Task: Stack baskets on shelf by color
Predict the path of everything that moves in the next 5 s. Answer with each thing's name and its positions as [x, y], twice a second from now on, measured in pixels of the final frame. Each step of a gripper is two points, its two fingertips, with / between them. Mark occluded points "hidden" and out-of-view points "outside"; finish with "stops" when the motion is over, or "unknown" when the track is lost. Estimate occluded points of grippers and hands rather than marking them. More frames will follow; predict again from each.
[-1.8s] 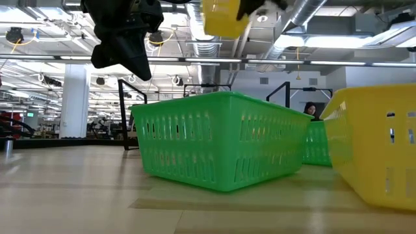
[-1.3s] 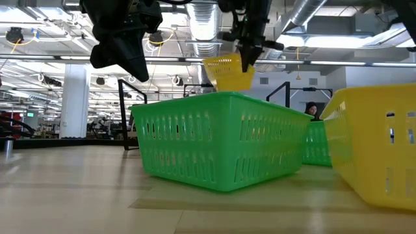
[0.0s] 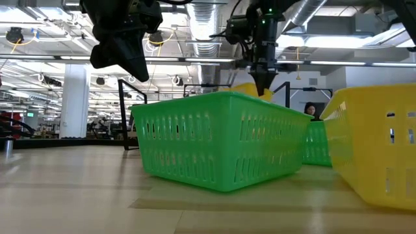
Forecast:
robot's left gripper: [146, 81]/[146, 81] [144, 81]/[144, 81] [144, 81]/[144, 81] [146, 81]/[146, 81] [147, 80]/[147, 80] [152, 78]/[155, 76] [160, 68]/[166, 61] [160, 94]/[167, 87] [195, 109]/[203, 99] [195, 109]/[203, 100] [186, 116]/[194, 108]
robot's right gripper: [259, 99]/[259, 99] [258, 108]/[259, 108] [259, 107]/[268, 107] [242, 68]/[252, 71] [254, 21]/[260, 29] [304, 9]/[301, 20] [374, 47]/[363, 50] [379, 52]/[367, 54] [404, 44]/[392, 48] outside outside

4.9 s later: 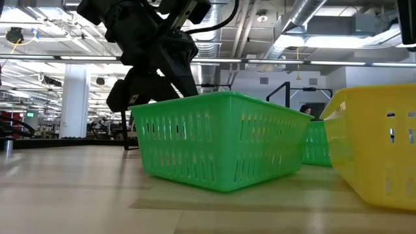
robot's left gripper: [188, 115]/[196, 106] [184, 112]/[191, 102] [178, 116]/[183, 110] [192, 114]/[197, 109] [194, 116]/[199, 110] [185, 118]/[194, 105] [184, 123]/[193, 110] [207, 94]/[216, 77] [205, 101]/[213, 86] stops
robot's right gripper: outside outside/[404, 43] [395, 45]/[385, 48] [392, 46]/[382, 49] [392, 46]/[382, 49] [390, 47]/[381, 49] [375, 51]/[368, 53] [376, 80]/[375, 77] [381, 83]/[391, 86] [358, 127]/[365, 127] [351, 126]/[357, 128]

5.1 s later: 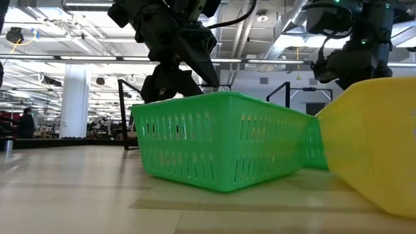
green slotted plastic basket: [322, 143] [321, 143] [318, 122] [324, 104] [332, 125] [334, 142] [336, 143] stops
robot's right gripper: [353, 125]/[359, 128] [350, 122]/[354, 126] [336, 111]/[339, 117] [357, 157]/[358, 159] [345, 104]/[347, 110] [349, 104]/[348, 108] [345, 135]/[342, 136] [319, 111]/[316, 114] [310, 118]/[307, 120] [331, 135]/[326, 136] [311, 133]/[308, 135]

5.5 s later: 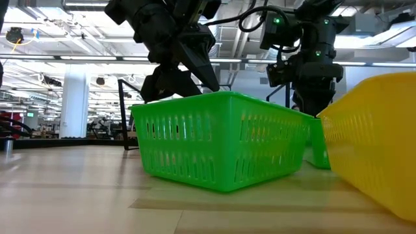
green slotted plastic basket: [338, 143] [333, 143] [328, 143] [311, 106] [286, 45] [258, 0] [225, 23] [208, 55] [207, 80] [207, 87] [210, 95]
robot's left gripper: [206, 105]/[215, 92] [206, 105]/[215, 92] [206, 104]/[215, 92] [207, 28]/[211, 14] [158, 23]/[161, 14] [113, 40]/[114, 33] [87, 41]/[87, 35] [102, 42]/[105, 36] [109, 42]/[114, 36] [113, 41]/[118, 36] [113, 44]/[118, 39]
robot's right gripper: [306, 132]/[304, 134] [325, 151]/[322, 151] [325, 152]/[325, 152] [314, 102]/[314, 102] [279, 4]/[279, 4] outside [214, 21]/[214, 21] [205, 74]/[205, 74] [201, 85]/[201, 85] [199, 86]/[199, 86] [205, 99]/[205, 99]

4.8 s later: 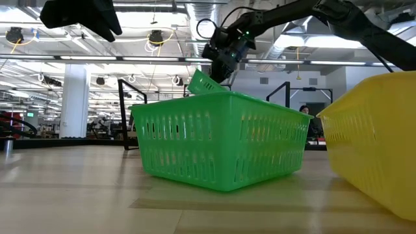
green slotted plastic basket: [209, 89] [212, 103] [210, 103] hidden hidden hidden hidden [207, 107] stops
robot's right gripper: [202, 89]/[202, 89] [207, 103]/[207, 103] [203, 102]/[203, 102] [199, 84]/[198, 84] [201, 77]/[201, 78] [202, 86]/[202, 86] [198, 95]/[198, 95] [198, 96]/[198, 96] [200, 92]/[200, 92] [206, 84]/[206, 85] [210, 91]/[210, 91]

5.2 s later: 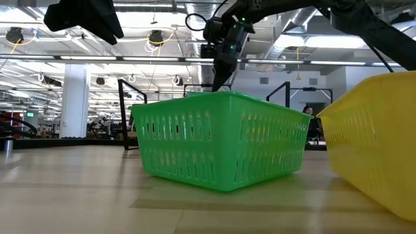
robot's right gripper: [211, 92]/[211, 93] [210, 92]/[210, 92] [213, 106]/[213, 107] [212, 106]/[212, 106] [208, 103]/[208, 103] [212, 104]/[212, 104] [204, 86]/[204, 86] [203, 88]/[203, 88] [203, 96]/[203, 96] [206, 87]/[206, 87] [198, 95]/[198, 95]

